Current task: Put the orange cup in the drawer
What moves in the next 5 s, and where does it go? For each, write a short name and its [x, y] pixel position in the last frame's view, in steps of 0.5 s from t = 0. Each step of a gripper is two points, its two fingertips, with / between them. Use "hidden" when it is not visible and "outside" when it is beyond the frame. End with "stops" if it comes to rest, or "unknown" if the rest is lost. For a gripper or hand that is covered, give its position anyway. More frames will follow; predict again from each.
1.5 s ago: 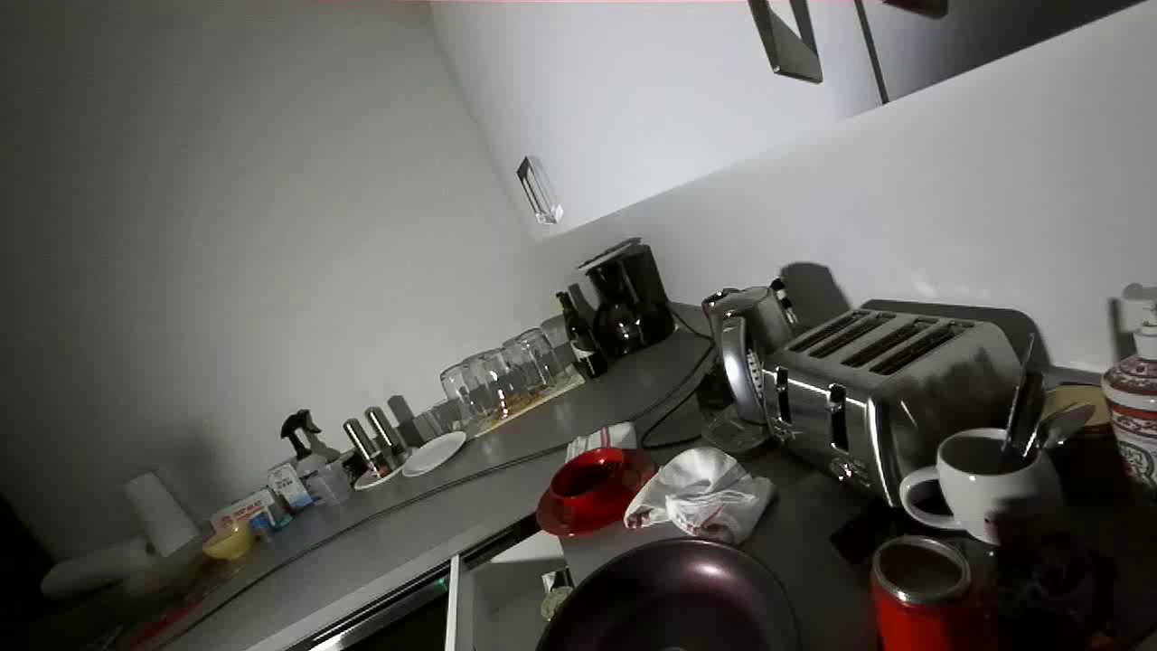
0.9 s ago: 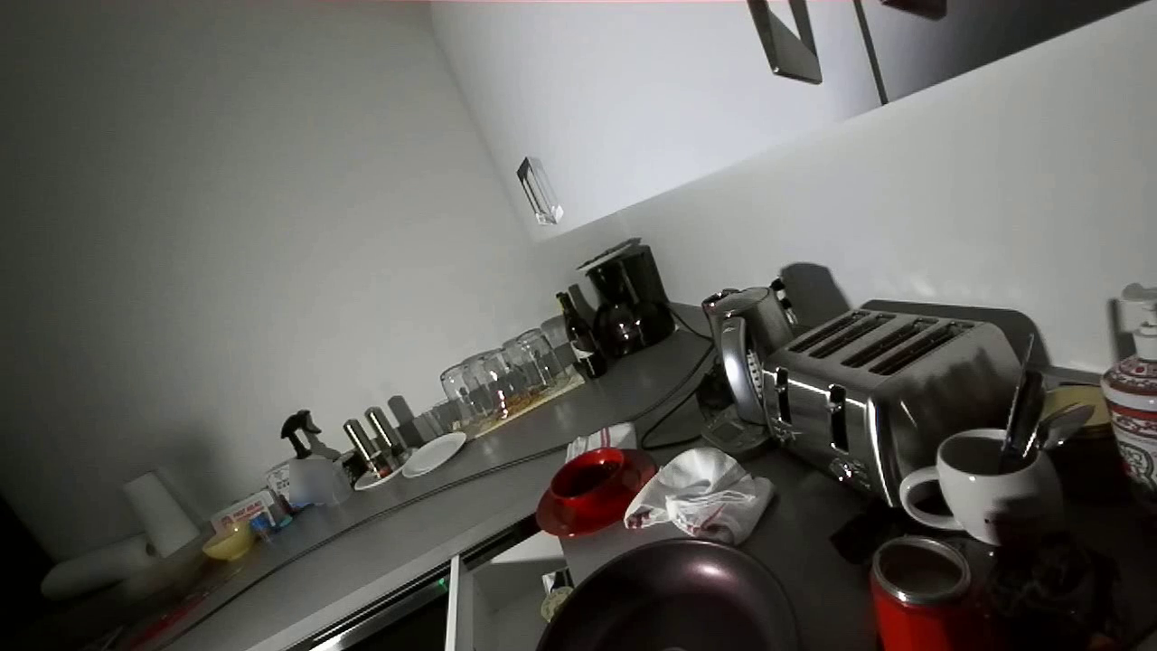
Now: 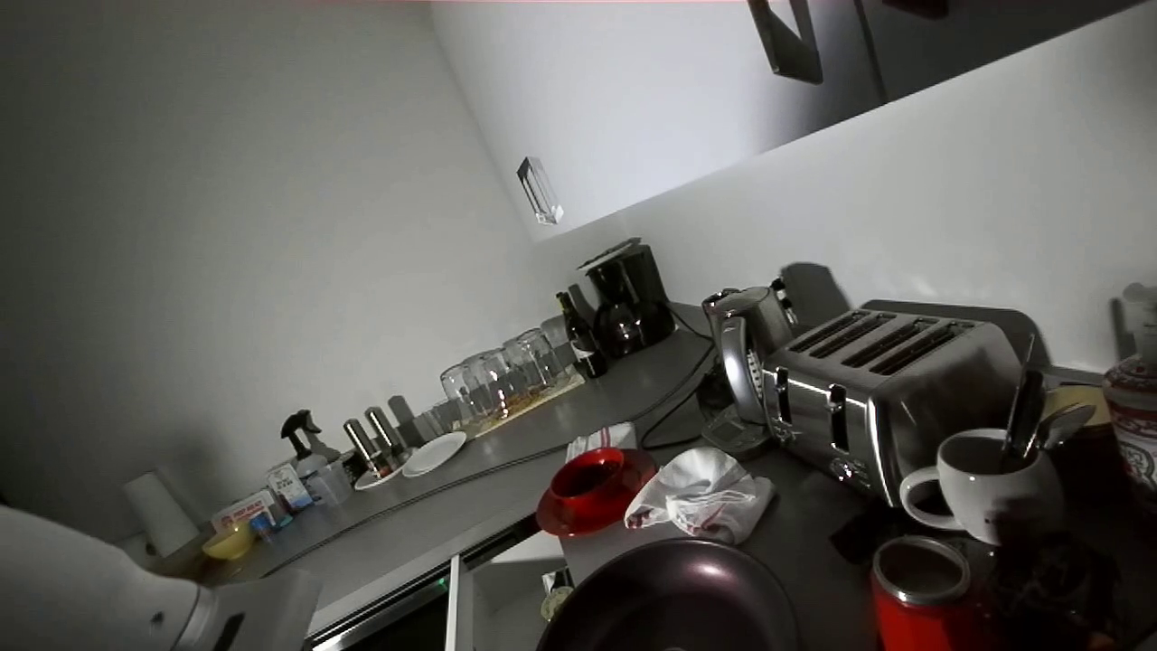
gripper: outside outside/[506, 642] outside/[626, 633] outside outside outside outside outside outside outside outside

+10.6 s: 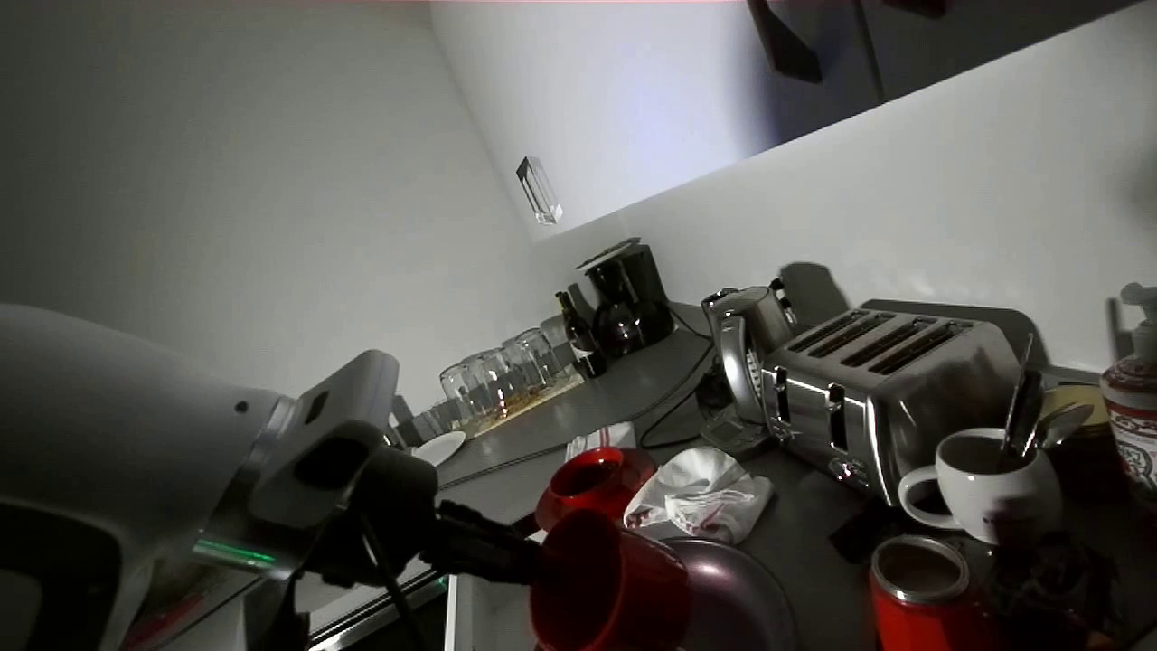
red-orange mug: [607, 593] [519, 566] [496, 574] [475, 583] [461, 588] [462, 590] [460, 612] [452, 642] hidden hidden hidden
gripper: [577, 574]/[571, 572] [493, 557]/[488, 558] [462, 577]/[457, 579] [448, 596]/[443, 599] [436, 597]/[431, 600] [436, 597]/[431, 600] [437, 618]/[433, 622] outside outside outside outside

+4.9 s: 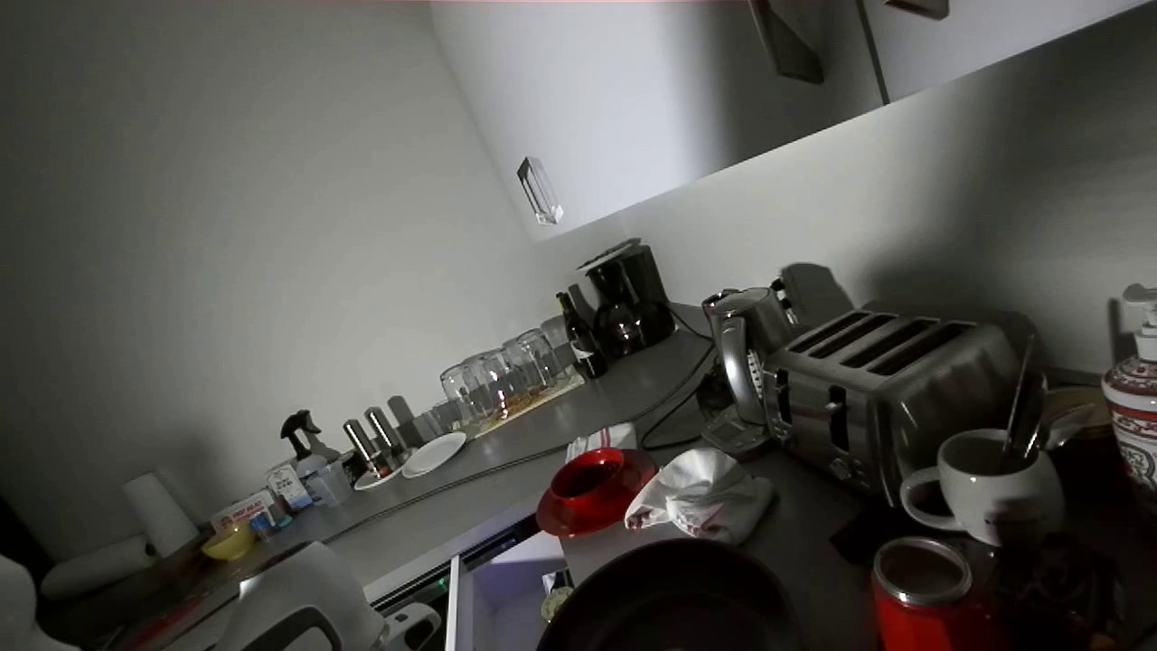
gripper: outside outside outside outside outside outside outside outside outside [484, 649]/outside [405, 634]/outside

